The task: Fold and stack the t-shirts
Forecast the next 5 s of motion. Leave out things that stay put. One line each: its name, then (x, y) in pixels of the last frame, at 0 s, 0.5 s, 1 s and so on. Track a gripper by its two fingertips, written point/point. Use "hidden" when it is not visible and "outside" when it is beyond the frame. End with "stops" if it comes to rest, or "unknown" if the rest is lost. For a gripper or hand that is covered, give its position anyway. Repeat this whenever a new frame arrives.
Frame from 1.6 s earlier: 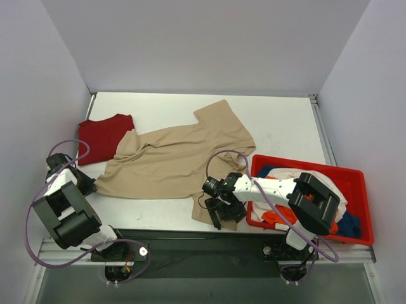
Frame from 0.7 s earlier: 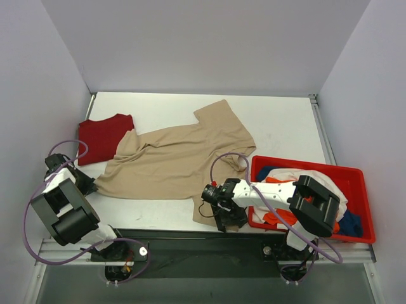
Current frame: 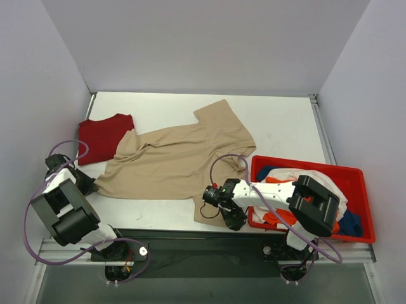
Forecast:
robot's left gripper: (97, 189)/(97, 189) (98, 187)/(98, 187) (98, 190)/(98, 190) (93, 184)/(93, 184) (98, 185)/(98, 185) (98, 172)/(98, 172) (101, 164)/(101, 164) (103, 164)/(111, 153) (101, 184)/(112, 171) (109, 187)/(115, 179) (108, 182)/(108, 182)
robot's right gripper: (236, 229)/(238, 228) (232, 224)/(235, 223) (240, 229)/(242, 228) (239, 220)/(241, 219) (237, 186)/(240, 186) (240, 158)/(243, 158) (242, 149)/(244, 149) (237, 145)/(249, 144) (227, 150)/(246, 149) (215, 173)/(232, 172) (217, 185)/(234, 183)

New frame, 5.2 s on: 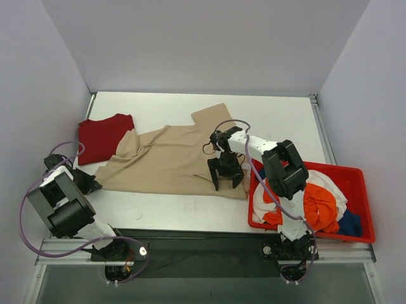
tan t-shirt: (183, 158) (179, 168) (178, 170) (178, 170) (178, 170) (178, 170) (178, 170) (178, 170) (178, 170) (177, 171) (176, 173)
robot's left gripper: (100, 186)/(100, 186) (95, 192)/(95, 192) (89, 191)/(91, 187) (96, 185)/(105, 174) (121, 192)/(129, 181) (114, 189)/(121, 178) (115, 187)/(123, 176) (121, 182)/(128, 171) (115, 181)/(122, 170) (114, 181)/(121, 170) (109, 188)/(118, 176)
robot's right gripper: (217, 190)/(233, 187) (218, 214)/(234, 208) (213, 210)/(230, 204) (222, 215)/(240, 209) (221, 218)/(238, 212) (220, 221)/(237, 216) (220, 225)/(235, 219) (222, 224)/(235, 220) (226, 222)/(232, 220) (227, 222)/(229, 221) (226, 228)/(233, 225)

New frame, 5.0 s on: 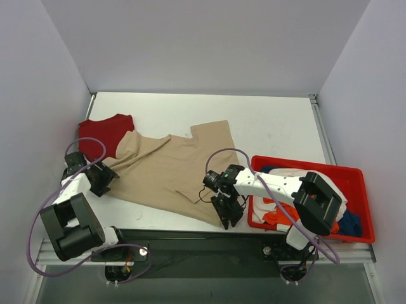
robot's left gripper: (110, 188)/(118, 176) (113, 180)/(123, 169) (133, 189)/(143, 179) (131, 193)/(141, 182) (153, 176)/(166, 172) (191, 196)/(200, 198) (195, 200)/(204, 201) (193, 201)/(201, 202) (194, 200)/(199, 201) (198, 201)/(198, 201) (199, 196)/(199, 196)
robot's right gripper: (226, 227)/(232, 225) (211, 212)/(222, 206) (210, 221)/(220, 215) (216, 226)/(226, 221) (217, 199)/(229, 197) (219, 198)/(230, 197) (223, 198)/(234, 197) (225, 198)/(236, 198) (227, 197)/(238, 198) stops

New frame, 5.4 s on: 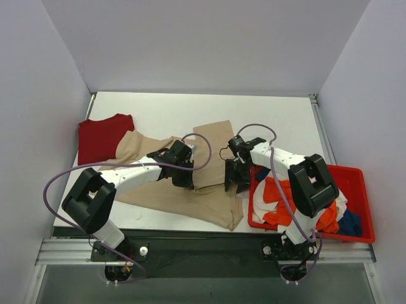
robot's left gripper: (193, 188)/(193, 188) (191, 185)/(191, 185) (191, 178)/(191, 178) (182, 172)/(191, 170) (162, 160)/(176, 157) (136, 187)/(150, 181) (138, 190)/(151, 182) (144, 200)/(156, 191) (135, 177)/(149, 168) (121, 139)/(134, 132) (121, 131)/(132, 126)
robot's right gripper: (226, 190)/(237, 192) (224, 182)/(235, 184) (222, 176)/(232, 177) (224, 171)/(236, 174) (217, 175)/(229, 176) (205, 191)/(217, 190) (208, 191)/(220, 191) (215, 195)/(227, 195) (213, 181)/(225, 181) (217, 139)/(229, 140) (219, 129)/(229, 131)

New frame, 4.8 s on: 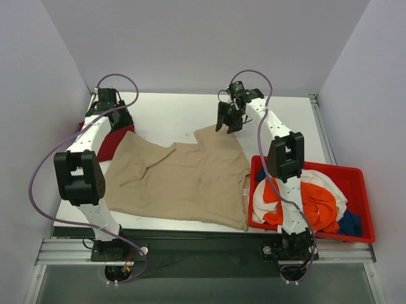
robot's left gripper: (118, 129)/(130, 124) (123, 132)/(134, 127) (123, 129)/(134, 125) (125, 130)/(136, 125) (126, 128)/(137, 123) (126, 128)/(136, 124) (126, 129)/(137, 124) (126, 128)/(137, 124) (125, 130)/(133, 127) stops
robot's right gripper: (217, 130)/(228, 133) (221, 119)/(232, 122) (223, 118)/(234, 122) (228, 114)/(242, 117) (225, 112)/(237, 116) (220, 116)/(231, 121) (227, 117)/(238, 122) (223, 121)/(231, 124) (227, 125)/(228, 126) (229, 126)/(231, 126) (231, 126)/(232, 126)

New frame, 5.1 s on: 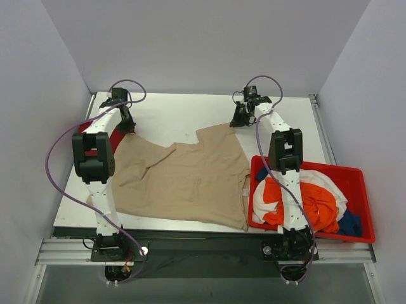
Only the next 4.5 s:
tan t-shirt: (178, 179) (178, 179) (180, 176) (182, 171) (185, 167) (184, 167) (182, 169) (181, 175) (180, 182) (178, 184)
robot's left gripper: (127, 132)/(130, 131) (129, 132)/(129, 132) (128, 130)/(128, 130) (130, 120)/(130, 120) (130, 121)/(130, 121) (125, 125)/(125, 125) (117, 128)/(117, 128) (114, 141)/(114, 141) (108, 148)/(108, 148) (105, 149)/(105, 149)
robot's right gripper: (231, 126)/(233, 126) (232, 126)/(234, 126) (237, 112)/(238, 113) (238, 109)/(239, 110) (238, 107)/(240, 107) (239, 114)/(240, 115) (239, 122)/(240, 123) (237, 141)/(239, 142) (236, 161)/(238, 162) (242, 172)/(244, 173)

